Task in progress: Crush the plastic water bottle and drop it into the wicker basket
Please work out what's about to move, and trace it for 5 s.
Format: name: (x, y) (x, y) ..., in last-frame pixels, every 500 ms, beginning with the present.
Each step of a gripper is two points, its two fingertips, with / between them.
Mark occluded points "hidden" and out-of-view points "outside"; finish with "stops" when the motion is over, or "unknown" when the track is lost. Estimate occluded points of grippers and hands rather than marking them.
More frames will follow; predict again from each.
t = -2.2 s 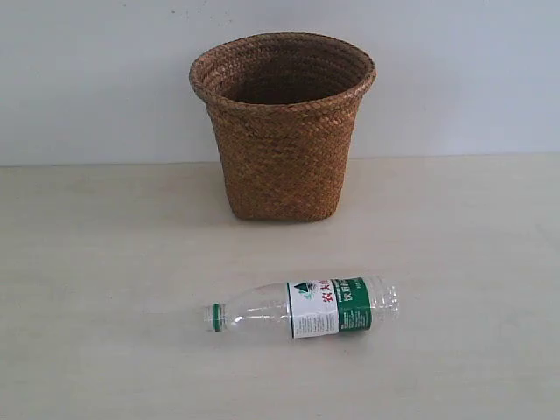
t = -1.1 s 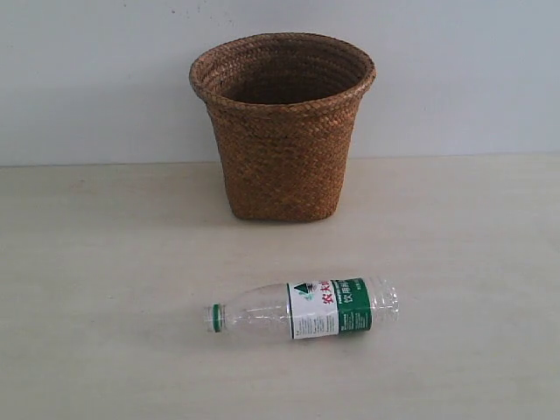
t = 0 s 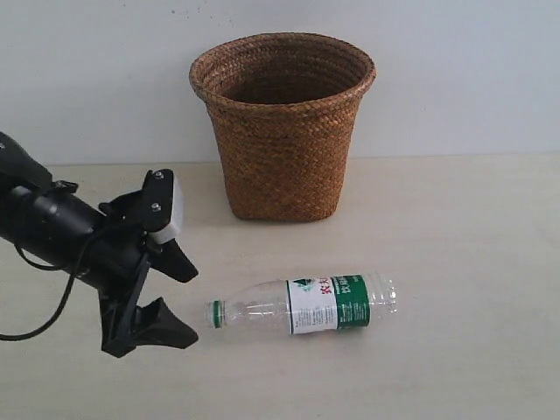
clear plastic water bottle: (304, 304) (304, 304) (304, 302) (296, 313) (280, 326) (275, 325) (274, 323) (274, 322) (271, 324) (270, 333) (271, 326)
robot's left gripper: (192, 278)/(191, 339) (215, 293)/(217, 349) (237, 305)/(238, 340) (227, 317)/(224, 346) (210, 314)/(204, 344) (201, 320)/(197, 349) (201, 319)/(197, 348) (201, 318)/(197, 348) (199, 314)/(195, 344) stops
robot's right gripper: outside outside outside outside outside outside (453, 245)/(453, 245) (348, 269)/(348, 269) (319, 321)/(319, 321) (313, 361)/(313, 361) (300, 304)/(300, 304)

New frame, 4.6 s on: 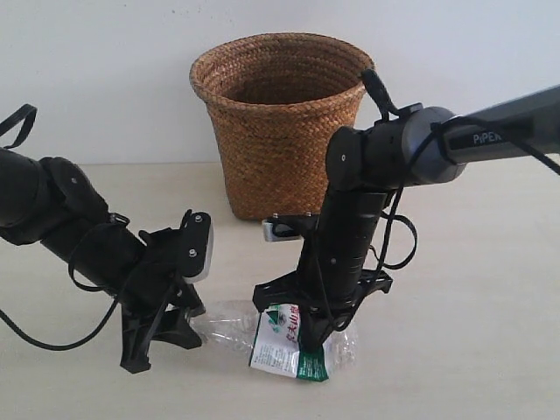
clear plastic water bottle: (270, 335) (271, 324) (267, 329) (265, 332) (269, 324) (271, 321) (273, 307) (278, 248) hidden hidden (273, 145)
robot's left gripper: (200, 315)/(195, 345) (199, 313)/(196, 342) (199, 314)/(195, 343) (197, 316)/(193, 346) (198, 315)/(194, 344) (197, 314)/(195, 343) (197, 312)/(197, 340) (190, 272)/(197, 297) (149, 52)/(177, 61) (175, 19)/(247, 11) outside
robot's right gripper: (312, 357)/(312, 357) (297, 300)/(297, 300) (277, 321)/(277, 321) (276, 344)/(276, 344) (290, 285)/(290, 285) (393, 234)/(393, 234) (525, 195)/(525, 195) outside outside outside outside

